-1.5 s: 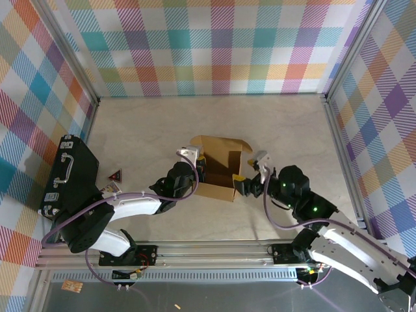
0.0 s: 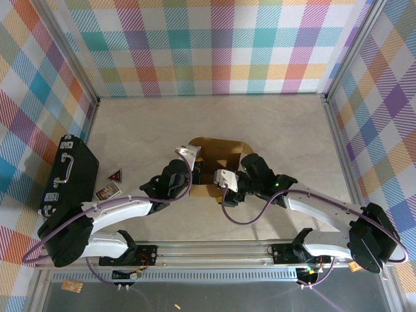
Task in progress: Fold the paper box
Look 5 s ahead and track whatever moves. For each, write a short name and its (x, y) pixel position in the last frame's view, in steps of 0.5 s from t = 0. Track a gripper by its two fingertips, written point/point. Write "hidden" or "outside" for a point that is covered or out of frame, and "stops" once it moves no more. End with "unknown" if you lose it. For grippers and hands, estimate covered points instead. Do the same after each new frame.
brown cardboard box: (217, 166) (215, 167) (212, 168) (212, 169) (212, 169) (212, 165) (212, 161) (217, 160) (216, 168) (216, 157) (211, 186)
robot's left gripper: (200, 159)/(202, 160) (199, 160)/(203, 161) (193, 161)/(203, 165) (194, 163)/(199, 166) (193, 164)/(198, 166) (191, 164)/(198, 167) (181, 159)/(198, 166) (162, 147)/(180, 147) (159, 155)/(177, 154) (159, 156)/(176, 155) (158, 163)/(175, 162)
robot's right gripper: (218, 197)/(220, 178) (217, 197)/(219, 182) (215, 199)/(216, 185) (215, 200)/(215, 186) (215, 200)/(216, 187) (216, 200)/(216, 187) (215, 198)/(215, 185) (218, 192)/(219, 178) (221, 216)/(218, 191) (216, 207)/(215, 181) (222, 226)/(214, 203)

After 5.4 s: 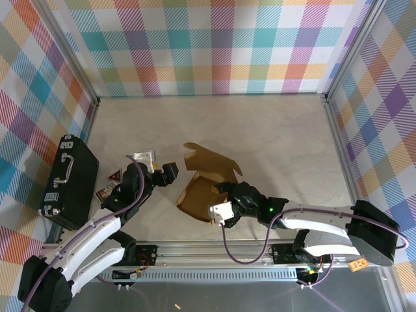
brown cardboard box: (209, 185) (209, 185) (209, 185) (208, 180) (206, 174) (205, 173) (204, 172) (202, 168) stops
robot's left gripper: (156, 164)/(173, 163) (158, 171)/(173, 169) (166, 179)/(179, 177) (176, 187)/(187, 185) (178, 187)/(187, 186) (180, 187)/(188, 185) stops
robot's right gripper: (217, 215)/(213, 192) (216, 216)/(218, 188) (231, 208)/(239, 201) (228, 196)/(236, 195) (224, 166)/(236, 167) (230, 195)/(242, 195) (220, 188)/(231, 189) (219, 184)/(228, 184) (221, 184)/(225, 184) (223, 182)/(224, 181) (222, 184)/(229, 183)

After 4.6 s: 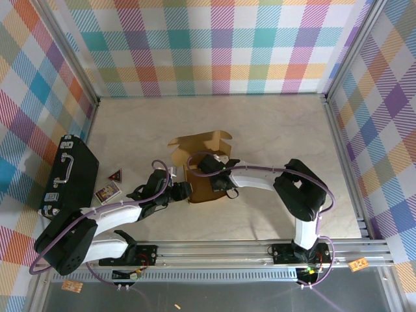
robot's left gripper: (182, 189)/(191, 187) (181, 188)/(190, 186) (179, 188)/(189, 186) (158, 172)/(174, 171) (165, 156)/(181, 159) (175, 149)/(179, 150) (180, 149)/(181, 149) (182, 147)/(183, 147) (183, 153)/(185, 152) (183, 154)/(185, 154) (183, 157)/(185, 157)
robot's right gripper: (223, 182)/(224, 182) (221, 184)/(230, 182) (214, 182)/(229, 178) (229, 175)/(241, 169) (227, 158)/(237, 152) (222, 151)/(223, 150) (221, 149)/(221, 148) (219, 149)/(220, 149) (219, 152)/(220, 152) (218, 154)/(220, 154) (218, 155)/(219, 155)

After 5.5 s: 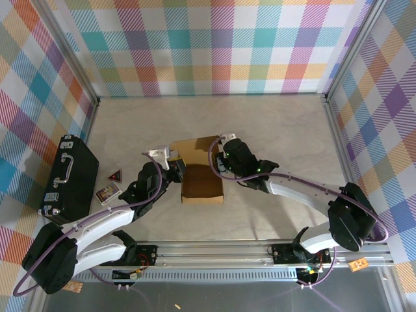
brown cardboard box: (200, 168) (200, 167) (199, 167) (197, 170) (197, 174) (199, 174) (200, 176) (200, 178) (201, 175) (202, 171) (204, 176)
robot's left gripper: (181, 159)/(184, 159) (178, 158)/(181, 159) (178, 159)/(180, 159) (178, 164)/(181, 164) (178, 168)/(180, 168) (181, 168)/(183, 168) (182, 167)/(184, 168) (182, 167)/(184, 168) (181, 168)/(184, 168) (169, 159)/(180, 160) (178, 173)/(184, 174)
robot's right gripper: (216, 156)/(217, 156) (213, 155)/(215, 154) (211, 152)/(214, 152) (212, 164)/(215, 164) (208, 170)/(220, 166) (209, 178)/(224, 168) (217, 184)/(224, 160) (196, 165)/(196, 154) (197, 157)/(197, 157) (199, 152)/(199, 151) (203, 160)/(203, 159)

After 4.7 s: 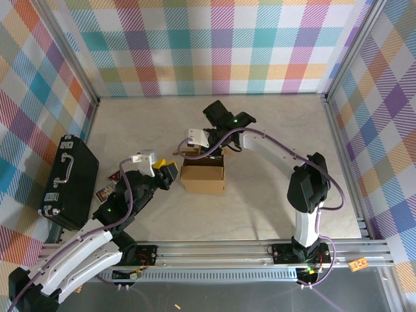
brown cardboard box: (203, 170) (204, 180) (205, 181) (205, 181) (206, 180) (208, 182) (210, 179) (211, 179) (215, 180) (220, 183) (220, 183)
robot's left gripper: (166, 161)/(175, 162) (174, 175)/(181, 176) (192, 189)/(195, 192) (208, 216)/(211, 221) (205, 202)/(210, 207) (204, 198)/(210, 203) (202, 196)/(209, 202) (200, 195)/(208, 200) (197, 199)/(206, 203) (187, 199)/(196, 201) (177, 180)/(190, 180)
robot's right gripper: (200, 153)/(200, 153) (203, 159)/(203, 159) (204, 159)/(204, 158) (204, 159)/(204, 158) (204, 160)/(204, 160) (202, 171)/(203, 170) (204, 178)/(204, 177) (204, 182)/(204, 181) (209, 186)/(209, 185) (216, 198)/(216, 197) (215, 208)/(217, 191)

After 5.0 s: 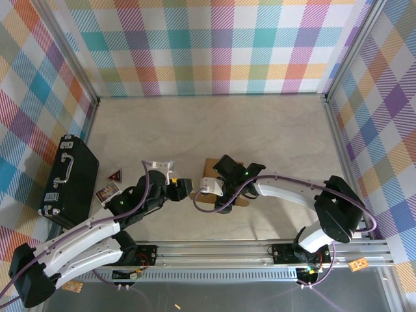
brown cardboard box: (220, 183) (220, 183) (219, 183) (215, 181) (214, 181) (213, 181) (212, 177) (213, 175) (212, 179) (213, 177) (216, 176)
robot's left gripper: (177, 180)/(190, 181) (192, 181)/(205, 182) (198, 184)/(209, 185) (196, 191)/(206, 192) (180, 184)/(193, 185) (177, 183)/(190, 182) (178, 181)/(191, 179) (176, 182)/(189, 177) (186, 182)/(196, 174) (161, 152)/(180, 155) (166, 145)/(174, 165)
robot's right gripper: (215, 208)/(217, 191) (224, 182)/(235, 171) (229, 186)/(242, 182) (225, 181)/(238, 176) (227, 178)/(239, 167) (217, 209)/(217, 190) (215, 196)/(214, 189) (214, 191)/(214, 190) (214, 193)/(214, 192) (216, 191)/(216, 190) (221, 187)/(221, 186)

